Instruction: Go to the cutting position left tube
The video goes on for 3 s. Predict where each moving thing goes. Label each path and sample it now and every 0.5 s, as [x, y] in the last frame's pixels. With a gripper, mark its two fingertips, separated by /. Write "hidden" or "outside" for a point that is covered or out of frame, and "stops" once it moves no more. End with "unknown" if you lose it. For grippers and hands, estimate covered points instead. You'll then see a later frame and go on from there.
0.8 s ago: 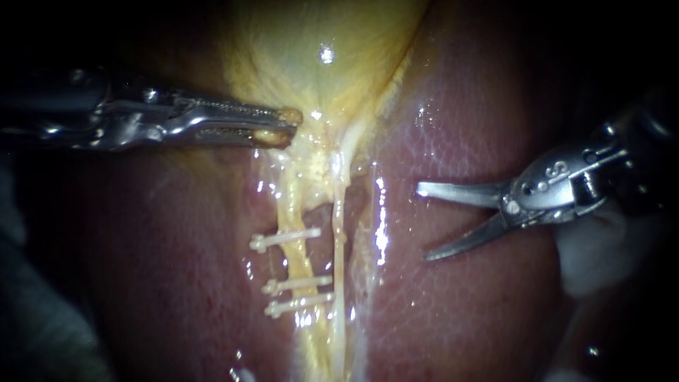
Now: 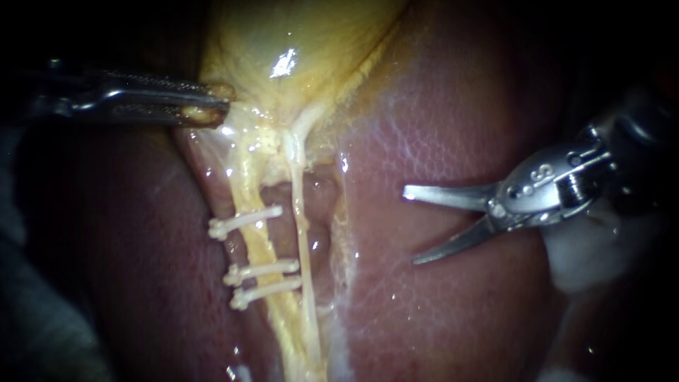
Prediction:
yellow duct with three clips: [262, 260] [262, 260] [262, 260] [262, 260] [260, 260] [250, 262] [248, 265]
right gripper: [404, 192]/[412, 262] [314, 229]/[319, 296] [285, 229]/[289, 288] [272, 226]/[265, 280] [253, 235]/[233, 288] [176, 235]/[188, 286] [170, 239]/[180, 293]

